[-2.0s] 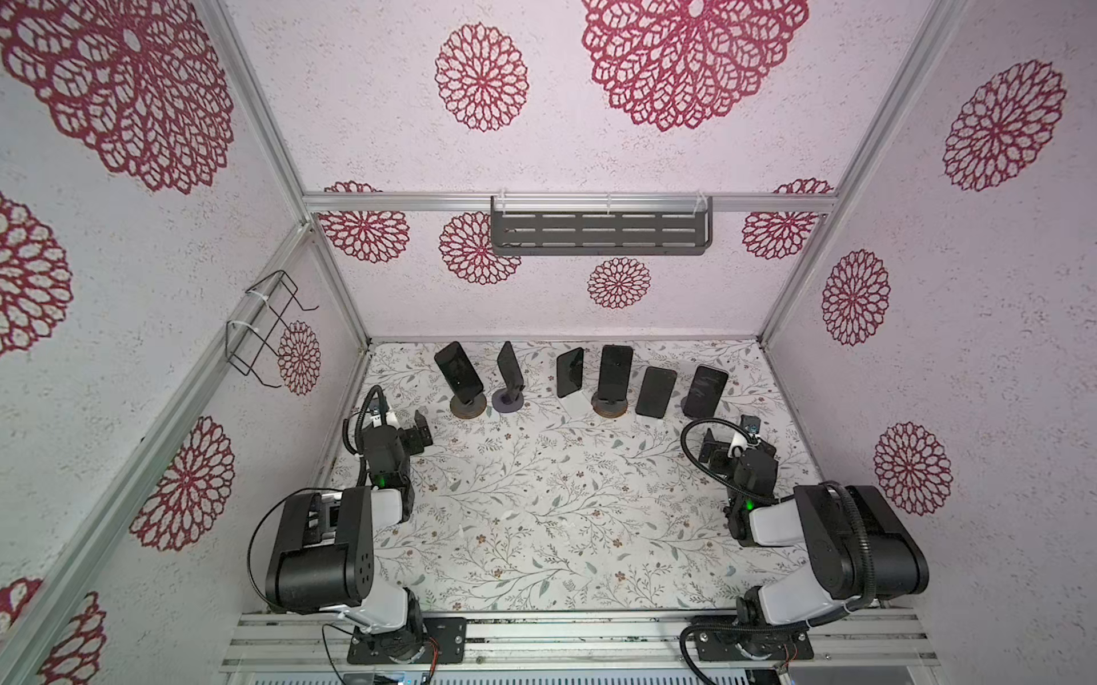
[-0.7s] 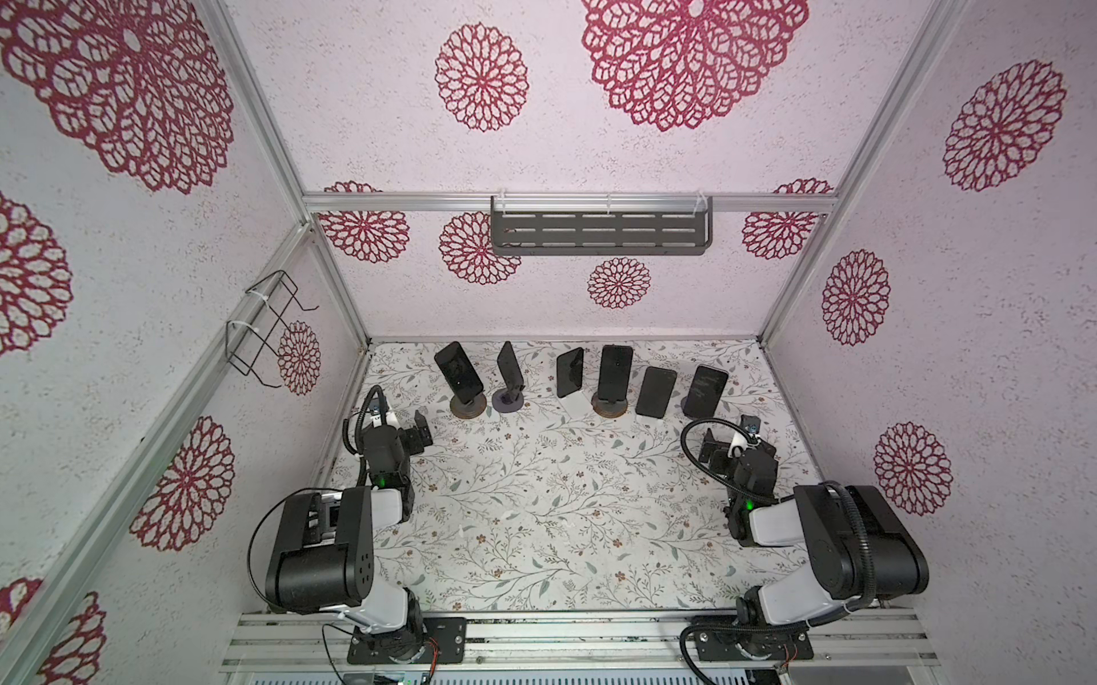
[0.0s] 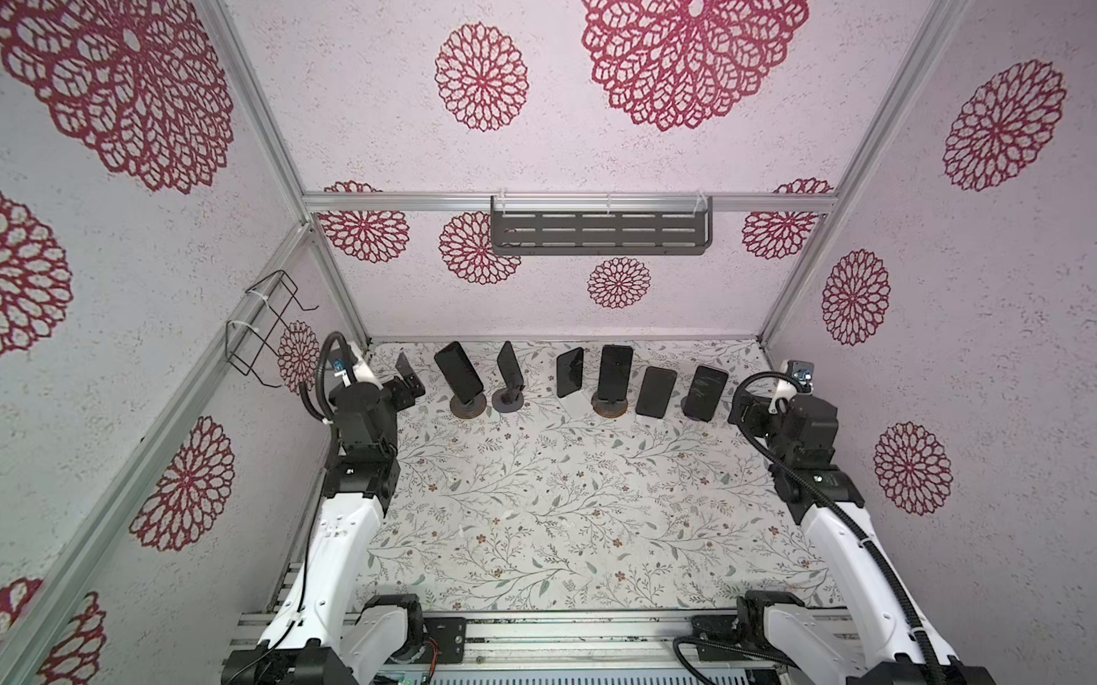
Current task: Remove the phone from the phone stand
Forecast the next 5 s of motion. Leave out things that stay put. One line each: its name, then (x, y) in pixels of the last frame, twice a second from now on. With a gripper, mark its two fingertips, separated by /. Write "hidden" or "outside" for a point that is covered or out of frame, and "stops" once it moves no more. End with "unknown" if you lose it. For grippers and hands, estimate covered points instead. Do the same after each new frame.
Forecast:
black phone: (704, 392) (704, 392) (704, 392) (704, 392) (705, 391) (707, 388) (725, 358) (667, 406) (614, 455) (598, 473) (593, 476)
robot's left gripper: (355, 378)/(402, 358) (450, 380)/(485, 376) (447, 398)/(484, 397) (443, 397)/(481, 397) (434, 397)/(471, 394) (430, 400)/(468, 396) (427, 399)/(466, 396) (451, 406)/(494, 413) (551, 467)/(585, 495) (572, 472)/(602, 502) (578, 463)/(609, 493)
robot's right gripper: (739, 391)/(790, 400) (746, 389)/(780, 393) (733, 380)/(750, 378) (713, 379)/(726, 376) (712, 381)/(717, 380) (717, 381)/(720, 379) (736, 351)/(740, 350) (688, 387)/(693, 387) (623, 452)/(627, 452) (609, 470)/(612, 471) (605, 465)/(608, 466)

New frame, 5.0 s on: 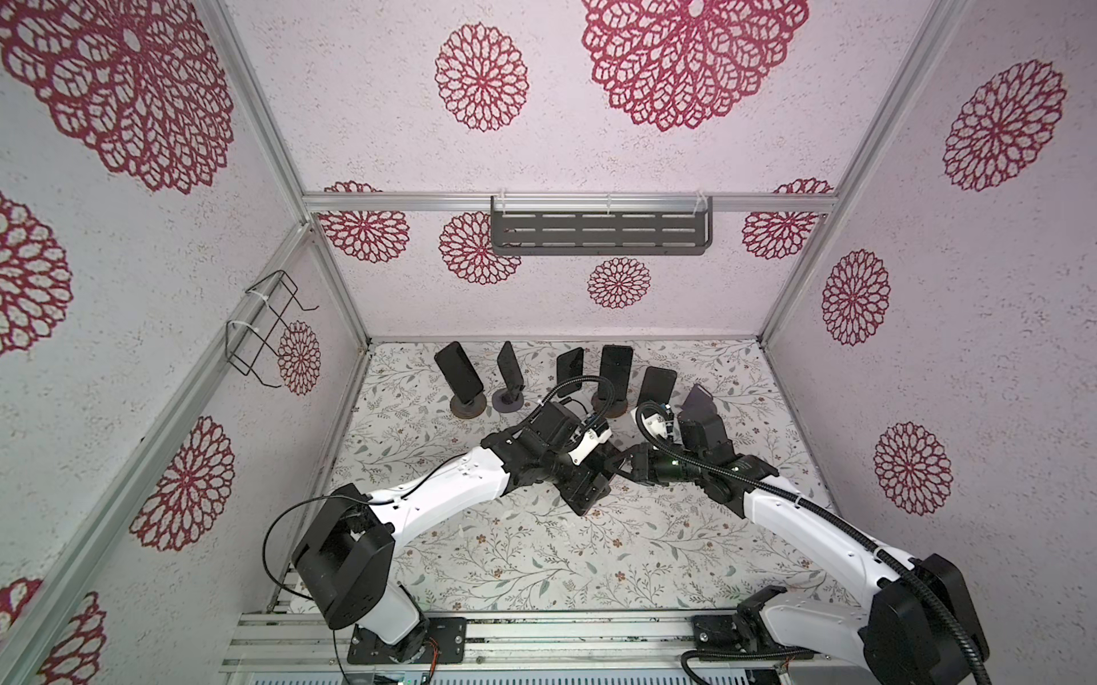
black phone: (593, 476) (593, 476) (544, 473) (495, 479) (488, 487) (480, 495) (478, 497) (478, 497) (478, 497) hidden hidden
robot's left gripper: (578, 463)/(609, 493) (584, 466)/(607, 490) (559, 469)/(587, 486) (476, 486)/(510, 483) (464, 503)/(497, 496) (460, 502)/(495, 496) (461, 500)/(499, 497) (466, 472)/(506, 472) (517, 459)/(556, 471) (536, 469)/(573, 485) (544, 470)/(579, 487)
robot's right gripper: (605, 465)/(608, 466) (604, 465)/(607, 466) (605, 457)/(620, 461) (618, 457)/(637, 460) (622, 458)/(642, 461) (625, 456)/(645, 458) (629, 458)/(651, 459) (669, 412)/(698, 410) (676, 390)/(696, 381) (668, 385)/(682, 376) (665, 386)/(675, 378)

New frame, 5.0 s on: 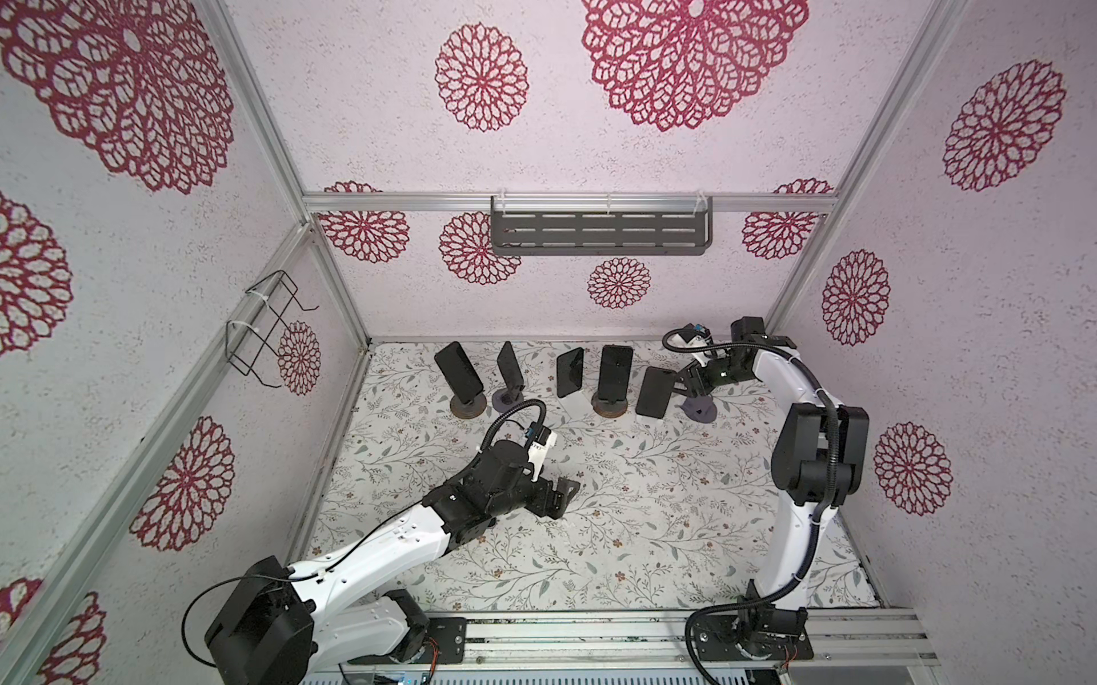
black phone: (655, 392) (655, 392) (655, 392) (659, 393) (664, 393) (657, 412) (634, 450) (620, 464) (616, 464) (606, 464) (563, 474)
robot's left gripper: (544, 470)/(579, 487) (549, 468)/(582, 485) (553, 465)/(586, 482) (554, 463)/(587, 480) (552, 460)/(587, 477) (555, 445)/(595, 464) (591, 452)/(627, 481) (600, 448)/(634, 480) (604, 452)/(629, 476) (594, 453)/(621, 474) (538, 469)/(571, 471)
robot's right gripper: (665, 386)/(675, 378) (665, 380)/(672, 373) (669, 376)/(673, 372) (671, 376)/(672, 374) (679, 382)/(682, 380) (679, 398)/(683, 397) (653, 439)/(657, 438) (639, 447)/(643, 446) (637, 449)/(640, 448) (630, 443)/(636, 443) (634, 458)/(642, 459)

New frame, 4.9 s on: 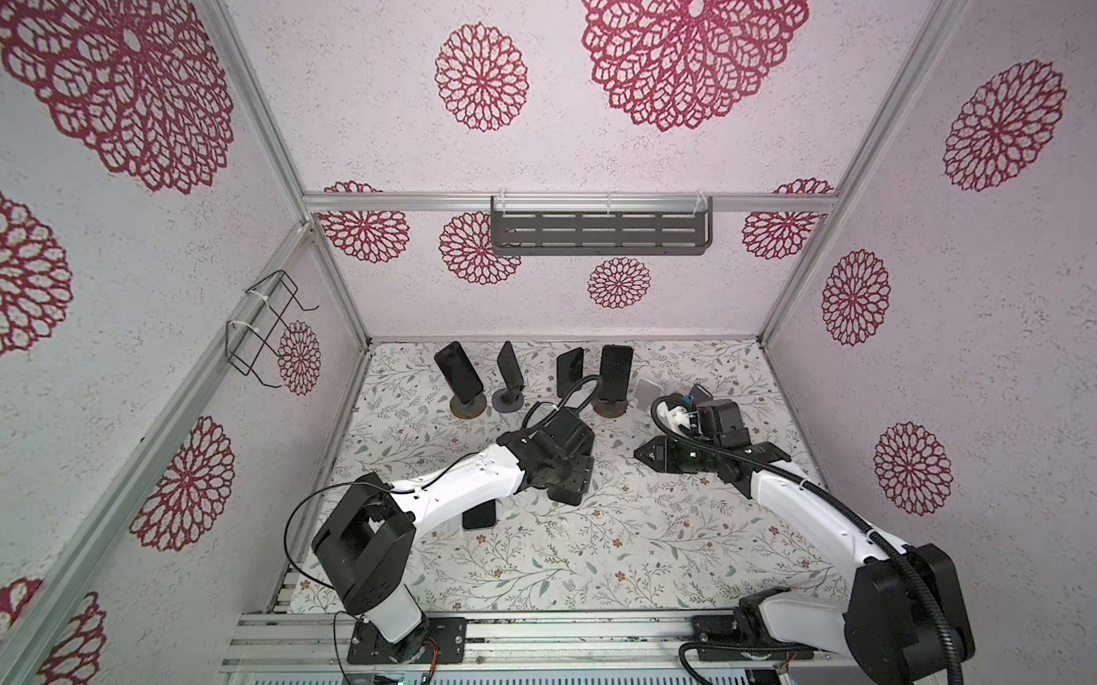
black phone: (571, 473) (533, 478) (523, 493) (519, 496) stops
robot's left gripper: (555, 467)/(588, 474) (513, 481)/(546, 477) (506, 497)/(538, 493) (500, 503)/(533, 499) (496, 501)/(535, 498) (463, 475)/(504, 462) (432, 477)/(469, 453) (448, 501)/(481, 476) (457, 503)/(490, 478) (455, 497)/(488, 472) (464, 467)/(502, 451)
robot's right gripper: (634, 454)/(642, 455) (634, 456)/(642, 457) (634, 458)/(641, 459) (634, 459)/(642, 460) (629, 469)/(638, 470) (575, 485)/(584, 484) (537, 498)/(547, 497) (521, 496)/(531, 495) (519, 495)/(529, 495) (520, 495)/(531, 496) (553, 464)/(568, 461)

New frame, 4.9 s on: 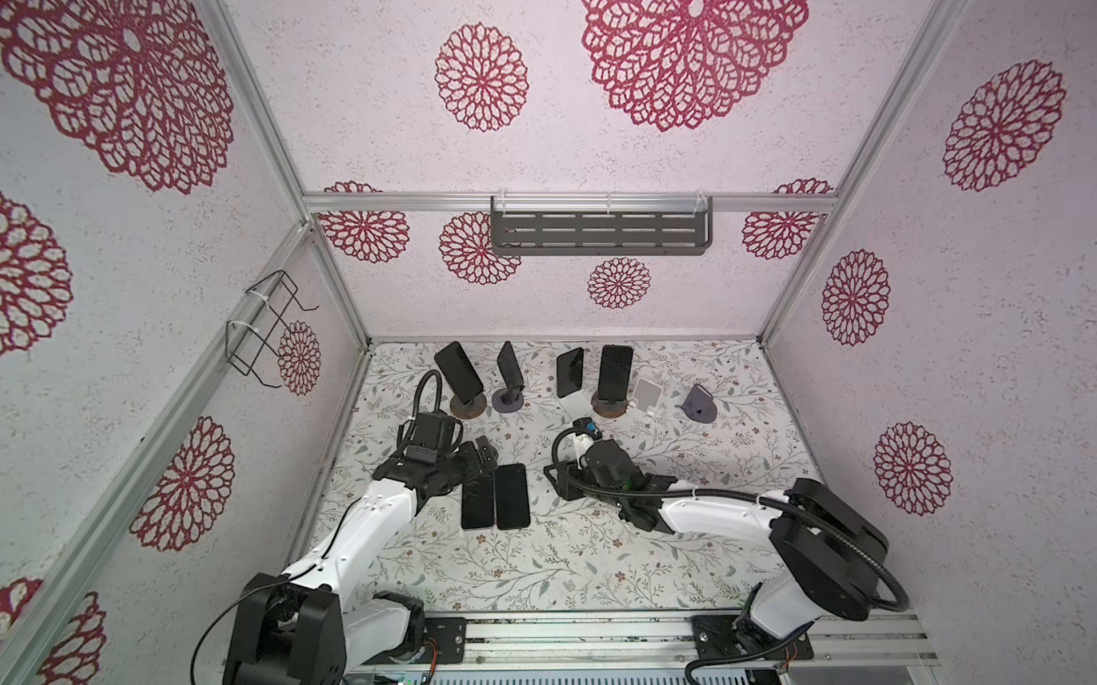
black phone: (614, 373) (614, 373) (614, 373) (614, 373) (614, 373) (614, 373) (612, 371) (614, 368) (621, 390) (626, 440) (615, 462)
robot's left gripper: (460, 473)/(497, 454) (504, 451)/(546, 446) (540, 457)/(583, 461) (542, 468)/(584, 472) (542, 468)/(584, 472) (541, 465)/(584, 470) (540, 463)/(583, 469) (540, 463)/(583, 470) (519, 441)/(561, 444) (549, 429)/(581, 444) (583, 438)/(602, 450)
robot's right gripper: (545, 470)/(560, 467) (619, 398)/(635, 392) (640, 362)/(656, 354) (634, 365)/(645, 358) (626, 355)/(633, 349) (620, 359)/(625, 354) (621, 356)/(623, 355) (624, 358)/(626, 357) (635, 366)/(637, 365) (637, 427)/(639, 426) (628, 445)/(629, 444)

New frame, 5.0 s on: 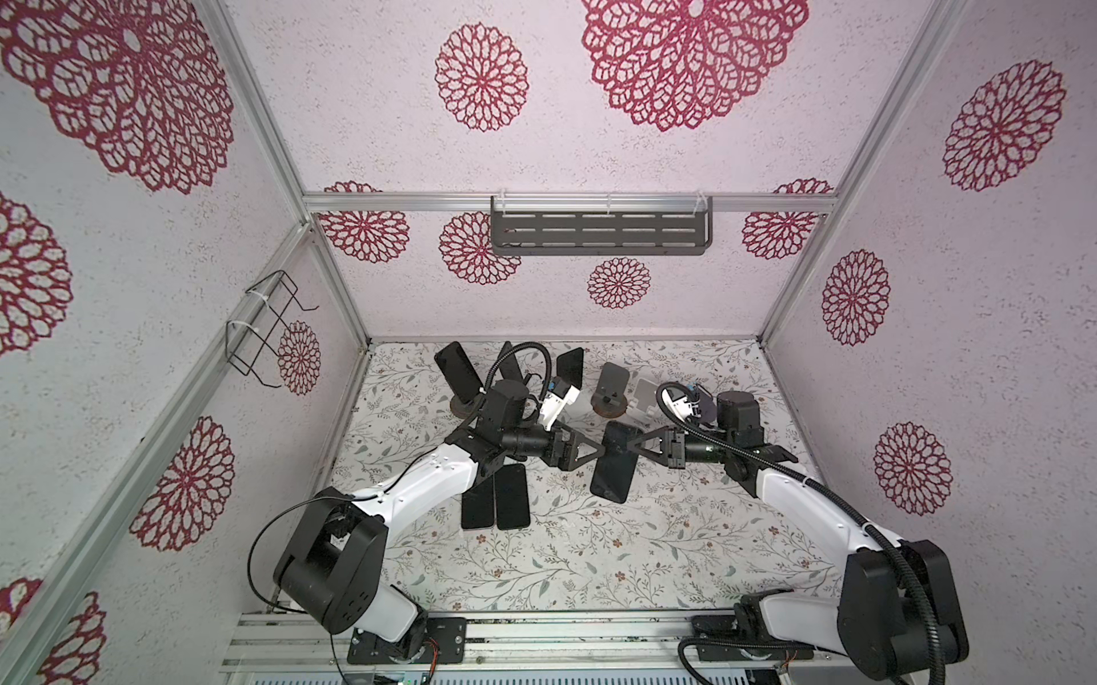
black phone: (615, 462) (604, 459) (594, 455) (592, 450) (592, 447) (589, 447) (588, 460) (574, 477) (551, 481) (544, 487) (541, 490)
robot's left gripper: (583, 438)/(602, 450) (591, 442)/(601, 448) (590, 442)/(592, 443) (587, 436)/(589, 437) (587, 435)/(589, 436) (578, 431)/(589, 436) (526, 420)/(556, 422) (441, 406)/(477, 396) (413, 421)/(448, 406) stops
robot's right gripper: (628, 445)/(629, 444) (608, 443)/(608, 441) (604, 431)/(603, 428) (601, 445)/(601, 442) (596, 447)/(596, 446) (593, 445)/(593, 445) (594, 446)/(596, 446) (574, 474)/(577, 475) (546, 477)/(549, 478) (545, 484)/(548, 485) (542, 487)/(545, 488)

